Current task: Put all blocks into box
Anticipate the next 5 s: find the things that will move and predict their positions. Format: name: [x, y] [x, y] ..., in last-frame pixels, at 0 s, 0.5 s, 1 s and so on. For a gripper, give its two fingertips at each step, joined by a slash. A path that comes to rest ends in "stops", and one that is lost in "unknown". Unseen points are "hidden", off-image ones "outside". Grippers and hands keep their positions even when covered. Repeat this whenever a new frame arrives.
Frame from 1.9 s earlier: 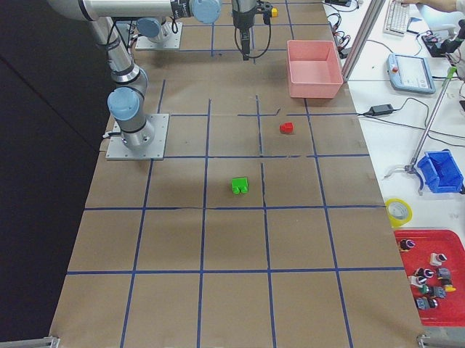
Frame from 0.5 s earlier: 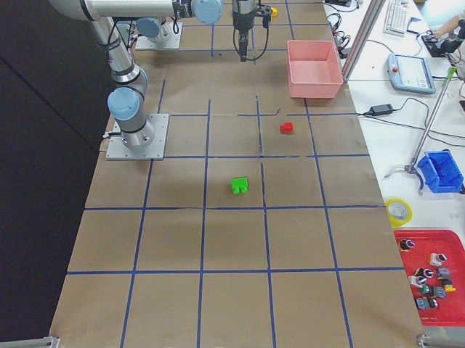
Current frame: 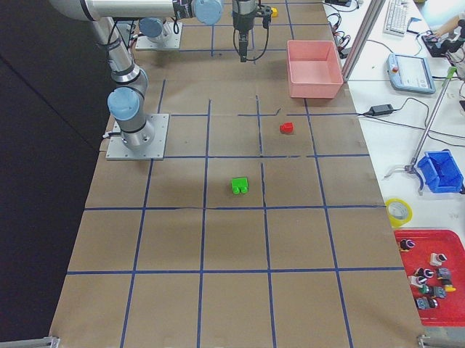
robot's left gripper: outside outside outside outside outside [243, 0]/[239, 7] [246, 7]/[242, 13] [245, 10]/[240, 16] stops
robot's right gripper: [245, 48]/[244, 62] [245, 48]/[244, 62] [243, 50]/[242, 64] [244, 65]/[242, 81] [243, 98]/[244, 116] [239, 130]/[239, 149] [244, 156]/[242, 176] [247, 170]/[246, 190] [247, 175]/[245, 193] stops

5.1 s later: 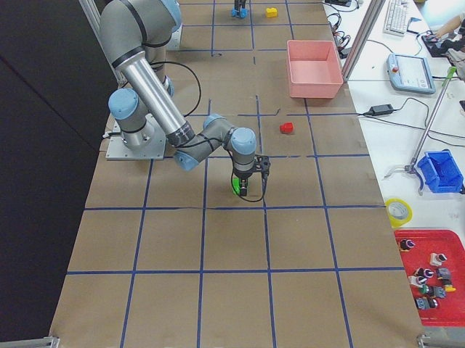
green block: [240, 186] [240, 186] [240, 186] [240, 186] [240, 186] [247, 181] [259, 172] [273, 152] [287, 120] [289, 95] [288, 72]
blue block: [238, 12] [238, 12] [238, 12] hidden hidden hidden hidden [304, 30] [310, 44] [311, 56] [311, 65]
robot's left gripper: [244, 12]/[239, 18] [243, 14]/[239, 18] [243, 14]/[240, 18] [248, 2]/[245, 6] outside outside [298, 9]/[300, 14] [307, 30]/[311, 36] [312, 44]/[315, 50] [313, 38]/[318, 47] [311, 9]/[315, 18]
robot's right gripper: [243, 176]/[243, 195] [242, 179]/[240, 198] [241, 179]/[239, 197] [240, 179]/[239, 197] [240, 182]/[239, 194] [242, 181]/[241, 194] [253, 174]/[253, 188] [278, 148]/[281, 161] [290, 115]/[293, 127] [289, 86]/[292, 96] [290, 59]/[292, 70]

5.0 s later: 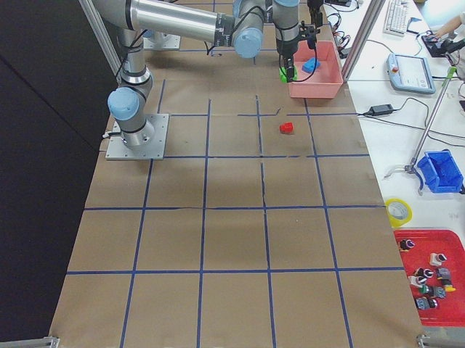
green block: [288, 74] [298, 52] [310, 48] [311, 56] [307, 74] stops
yellow block: hidden [271, 12] [271, 12] [271, 12] [271, 12] hidden hidden hidden [272, 7] [282, 6] [292, 5]
robot's left gripper: [312, 11]/[315, 20] outside outside outside [271, 5]/[274, 12] [270, 10]/[273, 18] [270, 12]/[273, 18] [269, 13]/[271, 18] [270, 8]/[272, 13] outside outside
robot's right gripper: [290, 61]/[291, 71] [300, 46]/[304, 55] [310, 47]/[314, 55] [310, 48]/[315, 58] [310, 43]/[317, 56] [311, 42]/[319, 54] [304, 61]/[312, 73] [290, 87]/[297, 100] [276, 106]/[281, 119] [276, 115]/[280, 129] [280, 117]/[284, 131]

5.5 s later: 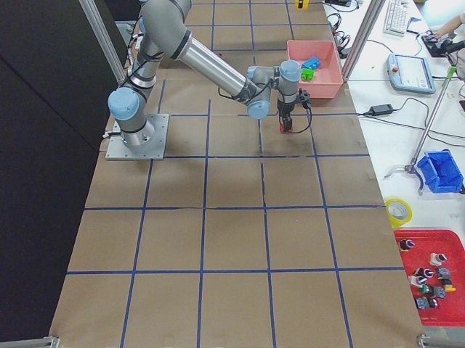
red block: [286, 128] [286, 128] [286, 128] [286, 128] [286, 128] [294, 116] [302, 101] [307, 78] [310, 59] [297, 72] [296, 76]
yellow block: [302, 4] [308, 28] [315, 53] [319, 63] [323, 73] stops
robot's left gripper: [302, 8]/[301, 12] [311, 34]/[309, 39] [316, 53]/[314, 58] [317, 46]/[316, 56] [315, 13]/[316, 23] outside outside outside outside stops
robot's right gripper: [281, 117]/[285, 132] [282, 119]/[286, 133] [282, 119]/[286, 133] [283, 120]/[287, 134] [283, 125]/[286, 133] [290, 120]/[291, 125] [300, 95]/[302, 101] [305, 65]/[305, 70] [309, 57]/[310, 63] [310, 53]/[311, 64] [312, 48]/[315, 63]

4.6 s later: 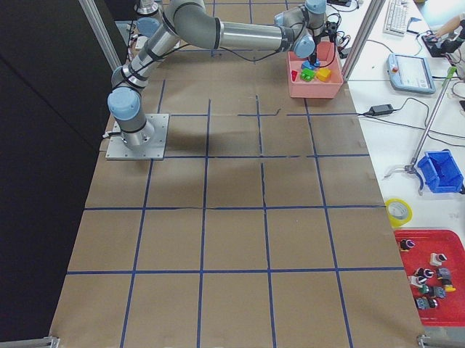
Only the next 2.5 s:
robot's right gripper: [310, 51]/[312, 65] [312, 47]/[316, 62] [297, 42]/[303, 57] [264, 43]/[268, 57] [244, 52]/[248, 66] [246, 51]/[249, 65]

